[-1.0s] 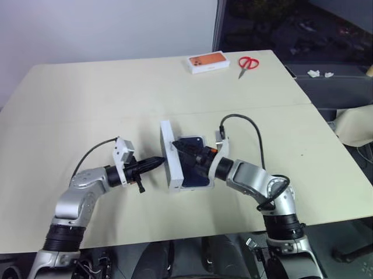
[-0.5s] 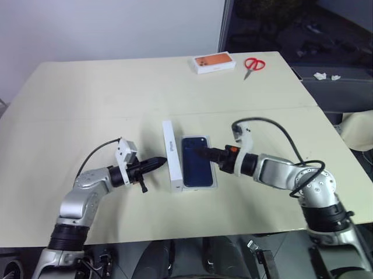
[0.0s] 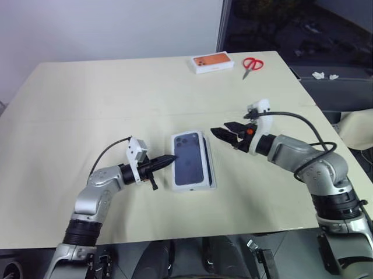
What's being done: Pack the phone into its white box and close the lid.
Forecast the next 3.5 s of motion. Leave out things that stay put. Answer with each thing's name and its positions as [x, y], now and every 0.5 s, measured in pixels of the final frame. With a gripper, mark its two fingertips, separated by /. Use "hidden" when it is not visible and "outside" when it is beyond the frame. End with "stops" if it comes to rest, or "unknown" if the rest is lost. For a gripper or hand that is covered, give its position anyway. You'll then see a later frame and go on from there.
white box lid with blue phone picture: [190, 160] [191, 160] [194, 160] [197, 159] stops
left gripper: [177, 158]/[175, 156] [158, 157]/[157, 155] [172, 158]/[171, 156] [179, 155]/[178, 154] [184, 150]/[182, 148] [192, 140]/[191, 138] [193, 149]/[192, 148] [182, 162]/[181, 160]
right gripper: [210, 130]/[224, 124] [213, 137]/[216, 134] [211, 145]/[213, 143] [211, 148]/[213, 147] [213, 144]/[214, 142] [213, 131]/[214, 129] [209, 147]/[211, 145] [209, 168]/[210, 166]

